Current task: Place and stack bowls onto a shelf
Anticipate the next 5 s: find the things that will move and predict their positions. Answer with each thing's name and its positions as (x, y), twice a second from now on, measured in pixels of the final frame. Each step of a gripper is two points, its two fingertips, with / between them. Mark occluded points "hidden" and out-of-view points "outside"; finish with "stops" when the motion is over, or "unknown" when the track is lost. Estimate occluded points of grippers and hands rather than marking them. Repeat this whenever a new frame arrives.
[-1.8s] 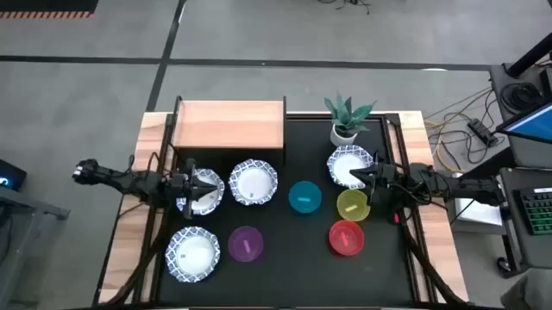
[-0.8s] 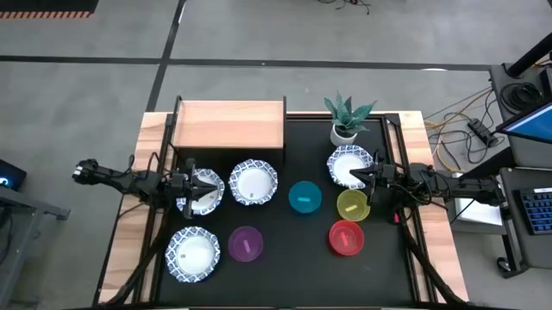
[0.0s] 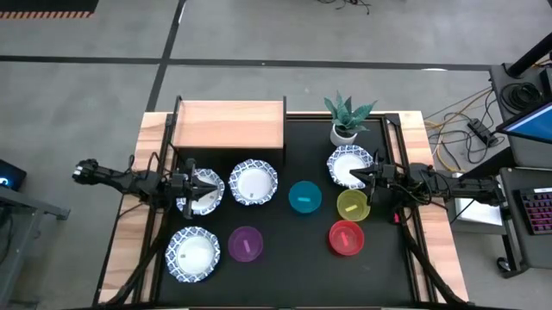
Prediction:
left gripper: (217, 187)/(217, 189) (217, 187)/(217, 189) (209, 178)/(209, 179) (202, 170)/(202, 172) (198, 163)/(198, 165) (199, 159)/(199, 161) (205, 158)/(205, 160) (212, 158)/(212, 159) stops
right gripper: (349, 172)/(349, 171) (349, 172)/(349, 171) (353, 172)/(353, 171) (351, 169)/(351, 167) (337, 164)/(337, 162) (323, 167)/(323, 164) (320, 175)/(320, 171) (317, 183)/(317, 177) (322, 181)/(323, 173) (326, 180)/(330, 169) (329, 180)/(336, 168)

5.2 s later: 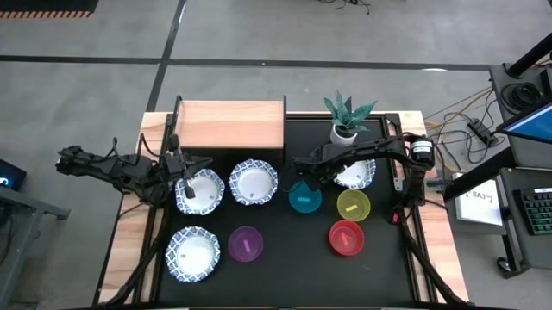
blue-patterned white paper bowl: (351, 166) (350, 165) (346, 163) (334, 161) (312, 160) (297, 151) (272, 123) (259, 118) (252, 120) stops
left gripper: (213, 159)/(213, 161) (213, 159)/(213, 161) (213, 159)/(213, 161) (213, 159)/(213, 161) (214, 159)/(214, 161) (214, 159)/(214, 161) (214, 159)/(214, 161) (208, 154)/(208, 156) (201, 147)/(201, 149) stops
right gripper: (330, 181)/(338, 169) (334, 175)/(336, 172) (331, 173)/(332, 170) (323, 172)/(325, 170) (310, 174)/(311, 172) (300, 166)/(302, 163) (272, 144)/(274, 141) (260, 140)/(262, 137) (253, 141)/(255, 138) (249, 143)/(251, 136) (254, 140)/(256, 133)

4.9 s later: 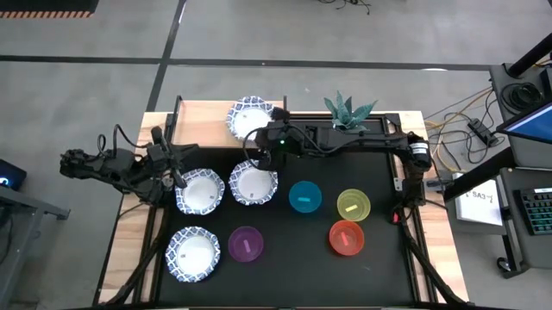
left gripper: (198, 145)/(198, 146) (198, 145)/(198, 146) (198, 145)/(198, 146) (200, 146)/(200, 148) (221, 165)/(221, 167) (219, 186)/(217, 193) (217, 195)/(212, 206) (216, 196)/(210, 209) (211, 198)/(212, 212) (210, 203)/(211, 209) (213, 204)/(214, 207)
right gripper: (252, 140)/(254, 133) (261, 138)/(262, 133) (247, 138)/(247, 132) (257, 152)/(258, 142) (298, 177)/(298, 171) (316, 178)/(316, 176) stops

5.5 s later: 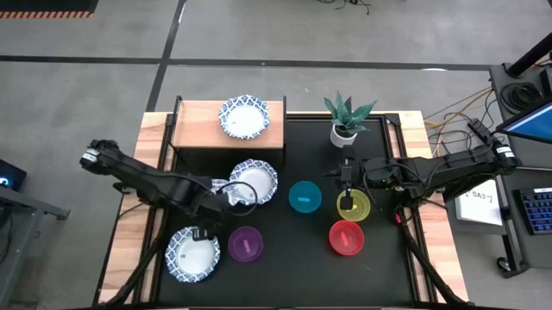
blue-patterned white paper bowl: (244, 116) (244, 116) (244, 116) (244, 116) (244, 116) (244, 116) (243, 116) (233, 116) (210, 122) stops
blue-patterned white paper bowl: (217, 194) (243, 164) (246, 126) (243, 111) (242, 109) (243, 114) (243, 114) (233, 114) (210, 121) stops
left gripper: (216, 203)/(217, 206) (230, 179)/(232, 182) (235, 141)/(237, 144) (236, 126)/(238, 128) (238, 122)/(240, 125) (242, 122)/(240, 126) (243, 112)/(233, 118) (235, 111)/(223, 117) (213, 118)/(201, 125) (219, 124)/(210, 132) (228, 154)/(226, 158)
right gripper: (319, 176)/(319, 174) (319, 176)/(319, 174) (319, 176)/(319, 174) (319, 176)/(319, 174) (319, 176)/(319, 174) (319, 176)/(319, 174) (319, 176)/(319, 174) (319, 176)/(319, 174) (319, 176)/(319, 174) (317, 177)/(317, 176) (308, 181)/(308, 179)

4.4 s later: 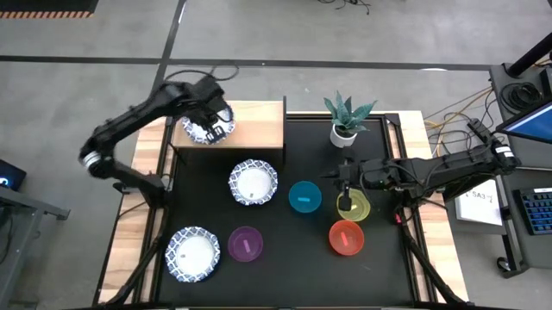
teal plastic bowl: (304, 196) (304, 196) (304, 196) (304, 196) (304, 196) (304, 196) (304, 196) (304, 196) (305, 196) (300, 186) (287, 160)
left gripper: (217, 117)/(206, 126) (228, 150)/(226, 155) (228, 170)/(228, 172) (228, 170)/(228, 173) (228, 171)/(228, 174) (226, 171)/(226, 173) (223, 170)/(223, 173) stops
right gripper: (319, 177)/(319, 175) (309, 181)/(309, 179) (303, 180)/(303, 177) (299, 184)/(299, 176) (296, 188)/(296, 175) (297, 190)/(296, 175) (301, 190)/(300, 175) (304, 190)/(303, 177) (305, 187)/(304, 180) (302, 175)/(303, 172) (293, 150)/(294, 147)

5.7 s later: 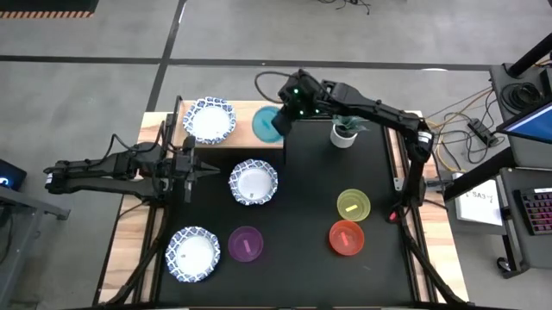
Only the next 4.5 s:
teal plastic bowl: (269, 124) (259, 122) (254, 124) (254, 124) (256, 117) stops
left gripper: (221, 170)/(221, 172) (221, 170)/(221, 172) (221, 169)/(221, 172) (221, 169)/(221, 172) (221, 169)/(221, 172) (223, 170)/(223, 172) (234, 174)/(234, 176) (246, 190)/(245, 193) (234, 219)/(229, 225) (225, 232)/(217, 240)
right gripper: (280, 115)/(281, 112) (270, 114)/(271, 111) (261, 122)/(262, 117) (253, 132)/(254, 123) (254, 132)/(255, 123) (260, 146)/(261, 137) (277, 173)/(277, 166) (298, 190)/(298, 188) (306, 191)/(306, 188) (308, 193)/(308, 190)

